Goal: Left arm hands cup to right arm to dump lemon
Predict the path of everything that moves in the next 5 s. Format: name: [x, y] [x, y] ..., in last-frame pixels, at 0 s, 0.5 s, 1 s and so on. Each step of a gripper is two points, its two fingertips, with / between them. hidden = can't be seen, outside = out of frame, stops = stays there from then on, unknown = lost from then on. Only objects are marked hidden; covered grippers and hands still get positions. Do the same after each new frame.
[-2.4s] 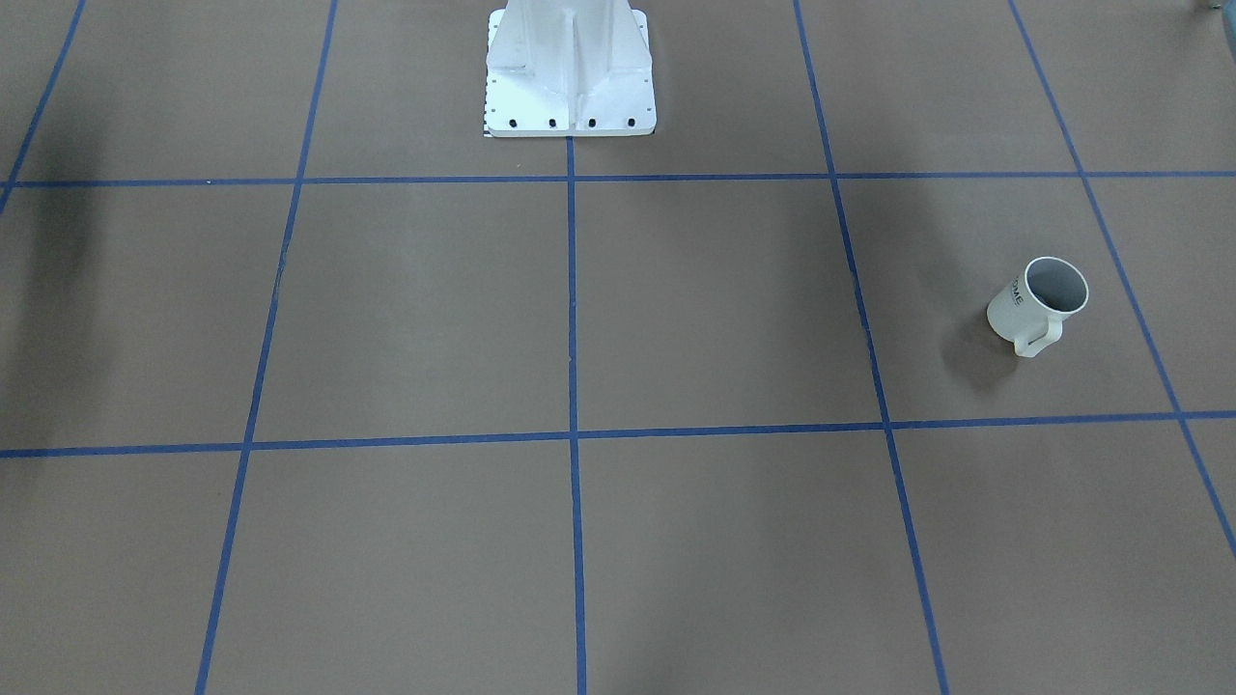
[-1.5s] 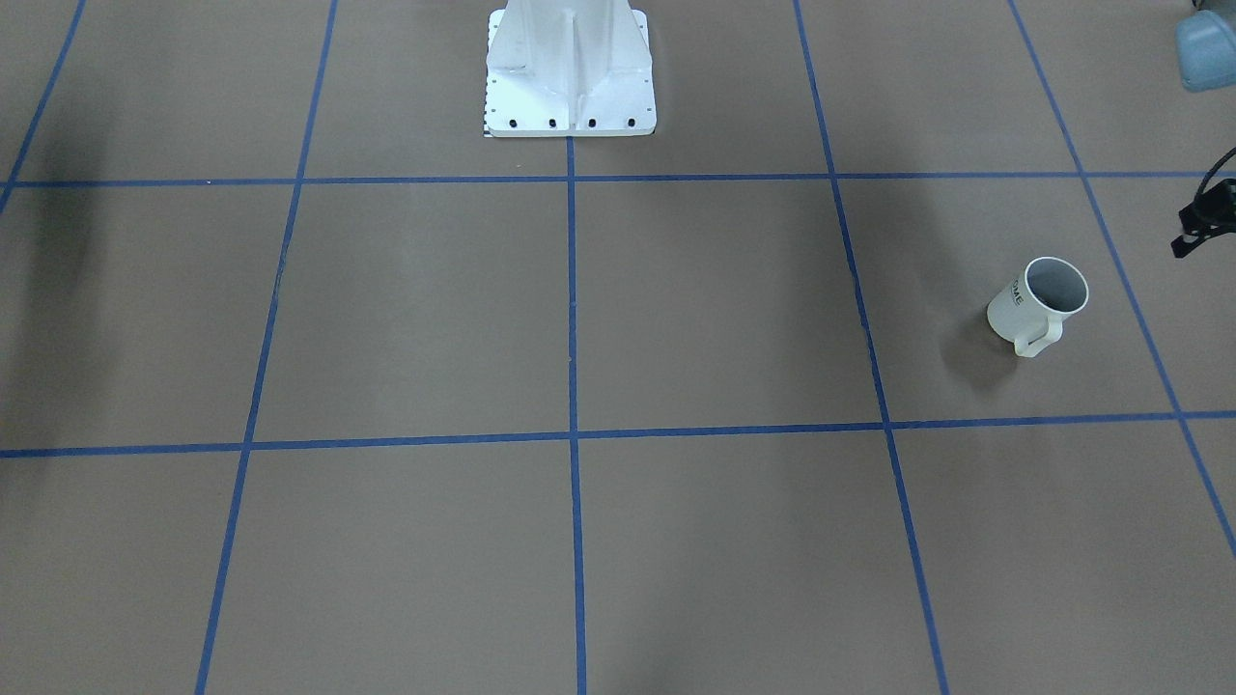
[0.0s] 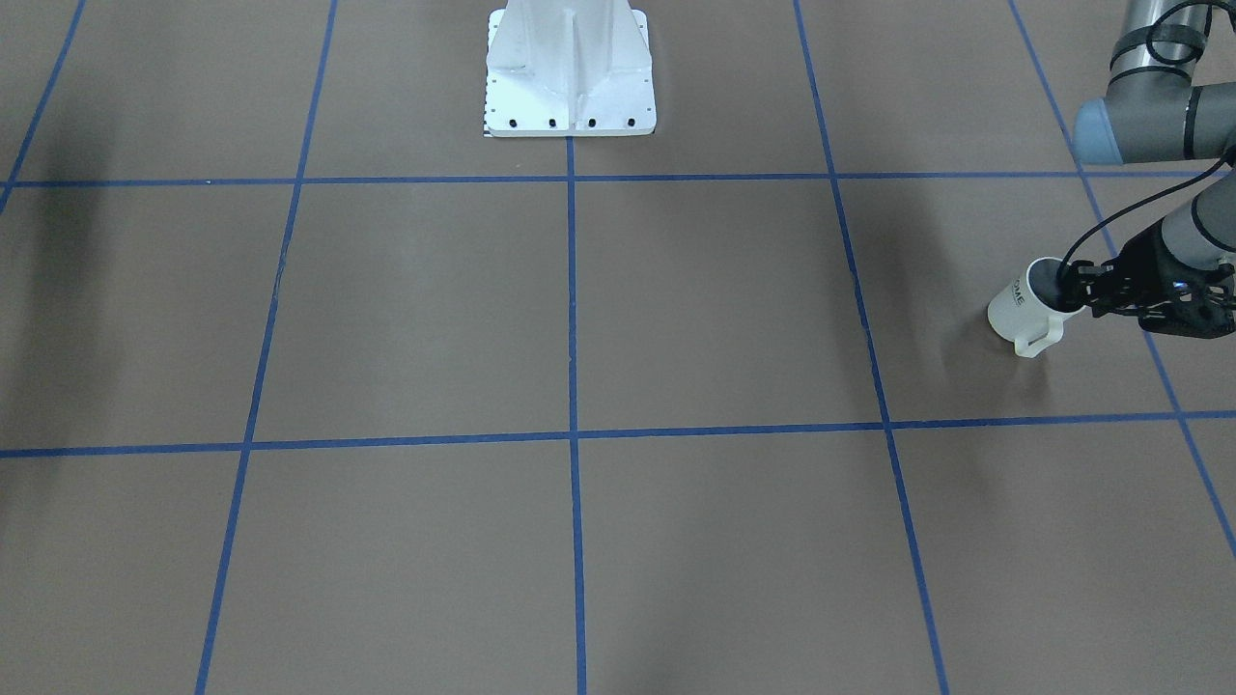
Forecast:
white mug: [1037, 305] [1009, 305] [950, 305] [830, 305] [709, 305] [615, 302] [590, 292] [566, 282] [543, 271] [527, 254] [518, 249]
yellow-green lemon: hidden hidden hidden hidden hidden [612, 308] [591, 299] [569, 289] [549, 278] [533, 261] [522, 254]
robot's left gripper: [1081, 312]/[1056, 308] [1027, 302]/[1024, 301] [967, 300]/[964, 301] [818, 293]/[816, 294] [690, 283]/[687, 285] [626, 284]/[623, 286] [597, 278]/[594, 281] [574, 253]/[571, 255] [557, 232]/[554, 234] [546, 221]/[544, 224] [538, 214]/[535, 216]
robot's right gripper: outside outside [12, 300]/outside [217, 298]/[151, 335] [404, 267]/[337, 312] [545, 204]/[478, 244] [572, 206]/[501, 236] [567, 218]/[494, 245] [559, 235]/[485, 259] [556, 242]/[481, 265] [554, 246]/[479, 268]

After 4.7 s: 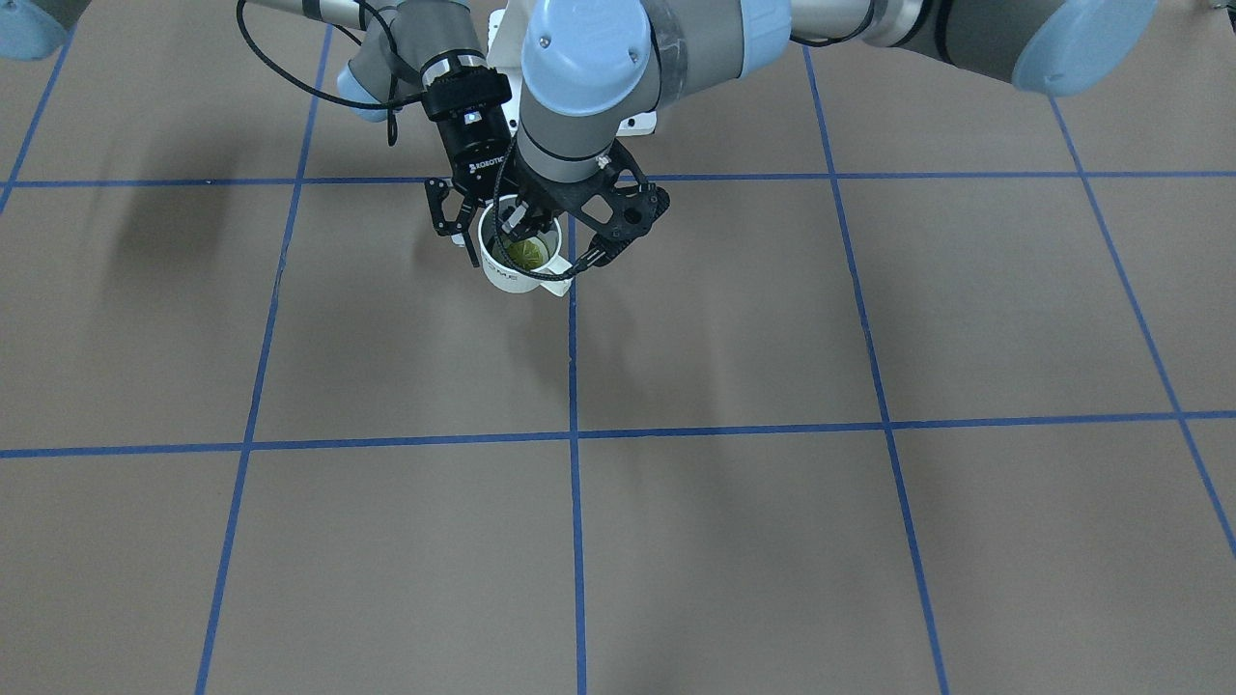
white mug: [519, 247] [516, 251] [511, 253] [503, 253] [347, 274] hidden hidden hidden hidden hidden hidden
robot's left gripper: [543, 218]/[540, 220] [535, 212]/[533, 215] [541, 192]/[509, 217] [560, 156]/[493, 202] [579, 162]/[512, 209] [584, 165]/[519, 213] [589, 170]/[525, 219] stops
robot's right gripper: [555, 244]/[480, 267] [553, 247]/[479, 270] [549, 255]/[483, 275] [536, 255]/[469, 275] [374, 279]/[304, 299] [135, 319]/[66, 333] outside outside outside outside outside

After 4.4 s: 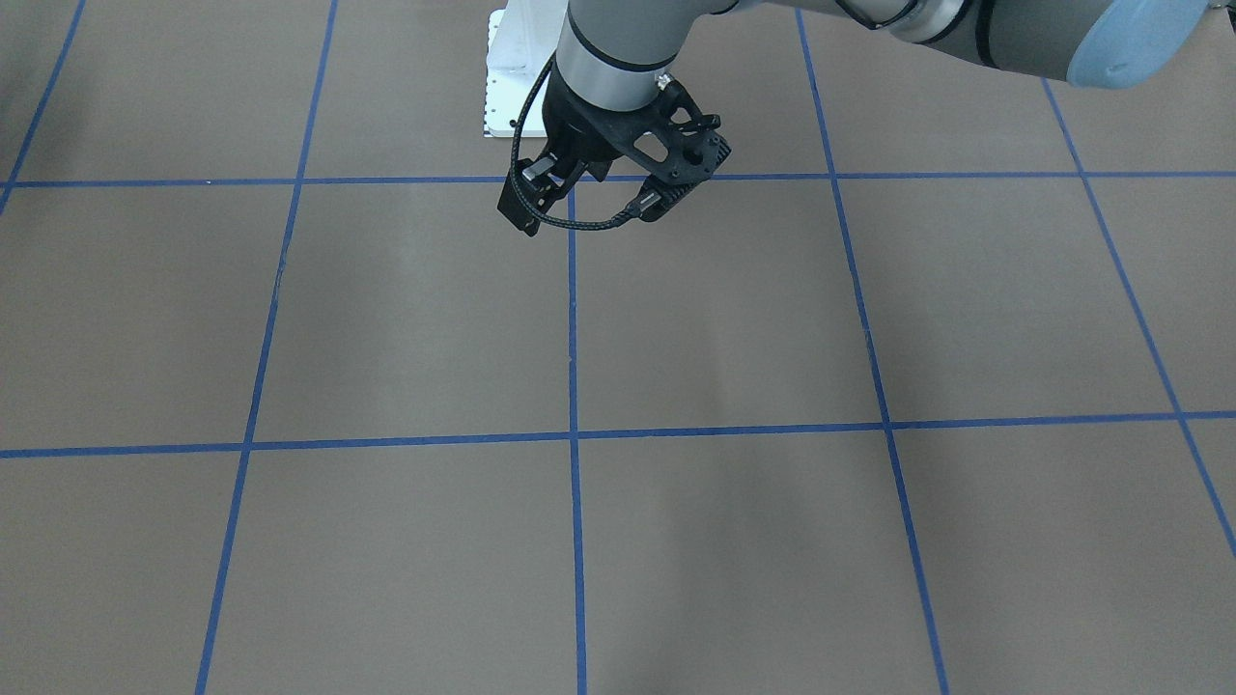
white mug: hidden hidden hidden hidden hidden hidden hidden [379, 357] [410, 339] [458, 314] [482, 307]
robot's left gripper: [592, 176]/[528, 224] [593, 177]/[528, 225] [594, 180]/[529, 228] [595, 184]/[530, 232] [595, 188]/[531, 236] [597, 192]/[533, 240] [602, 200]/[536, 247] [605, 215]/[537, 259] [580, 240]/[508, 287] [545, 255]/[468, 303] [541, 253]/[472, 296]
robot's right gripper: outside outside outside outside outside outside outside [312, 411]/[276, 412] [460, 348]/[389, 344] [497, 322]/[426, 317] [516, 312]/[443, 309]

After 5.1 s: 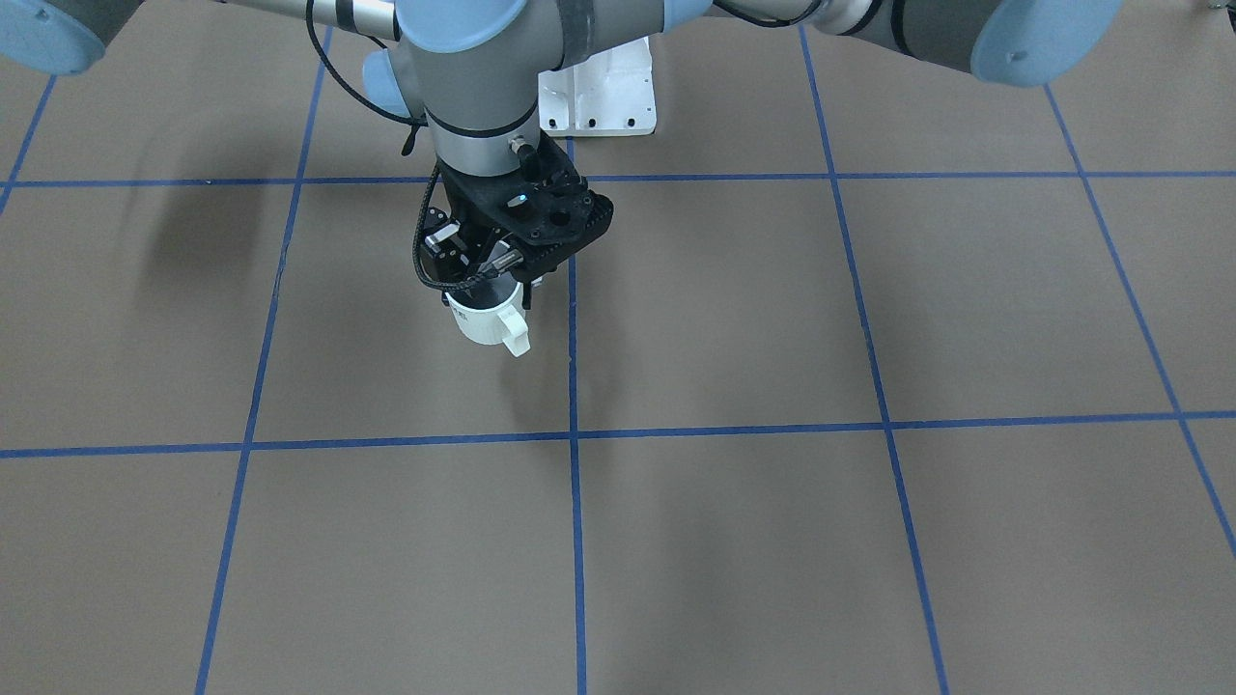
white mug: [489, 305] [489, 302] [489, 299] [488, 297] [487, 297] [486, 296] [485, 294] [507, 283] [543, 265] [579, 247] [693, 248]
robot's left gripper: [540, 244]/[473, 286] [537, 224]/[481, 261] [530, 223]/[484, 252] [524, 227]/[490, 249] [522, 230]/[494, 249] [526, 233]/[498, 252] [522, 237]/[504, 249] [511, 239]/[508, 241] [503, 229]/[500, 231] [543, 208]/[540, 210] [735, 210]/[732, 211]
robot's right gripper: [524, 309]/[451, 306] [532, 305]/[459, 303] [531, 301]/[457, 300] [529, 302]/[454, 301] [526, 302]/[451, 301] [525, 299]/[450, 298] [524, 298]/[448, 297] [524, 297]/[444, 296] [517, 311]/[438, 308] [492, 326]/[415, 325] [450, 352]/[371, 355]

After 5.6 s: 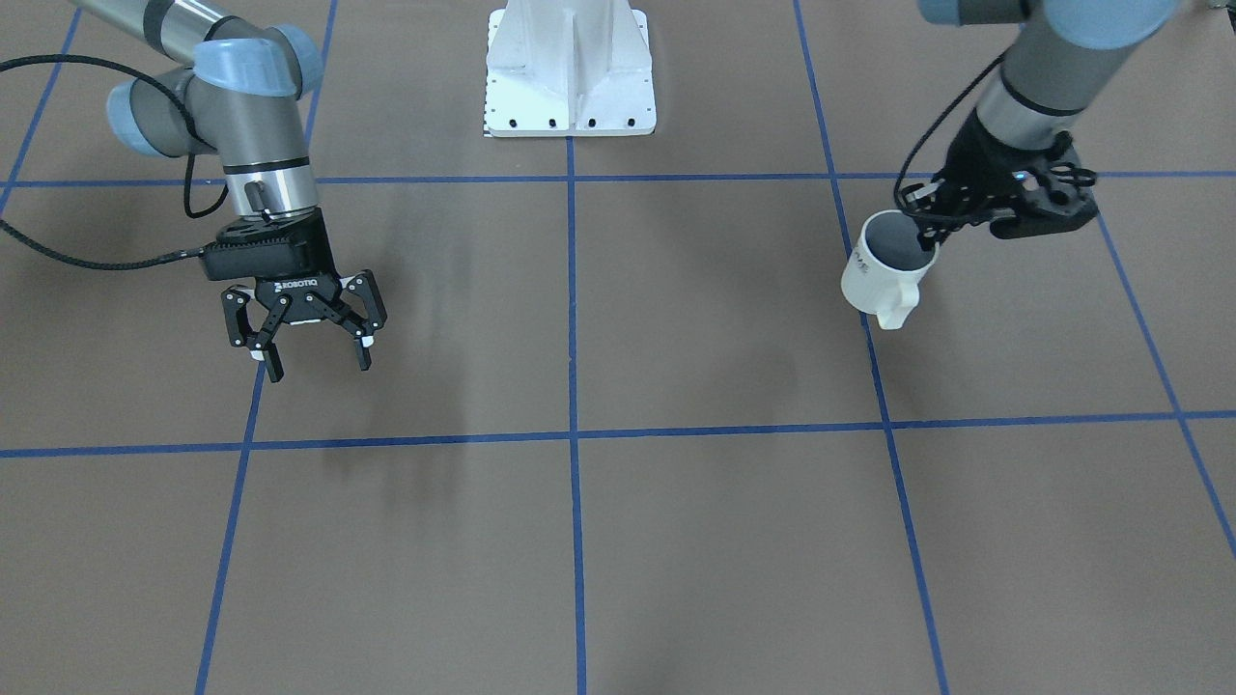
white mug: [888, 266] [932, 276] [976, 285] [1003, 287] stops
robot's left gripper: [922, 244]/[919, 244] [1026, 263]/[1023, 263] [1032, 270]/[1029, 270] [1040, 271]/[1035, 272] [1094, 240]/[1039, 247] [1193, 223]/[1118, 226] outside outside outside outside outside
robot's right gripper: [364, 372]/[281, 383] [316, 352]/[233, 366] [308, 339]/[224, 354] [308, 334]/[224, 350] [255, 330]/[169, 344] [54, 297]/outside outside outside outside outside outside

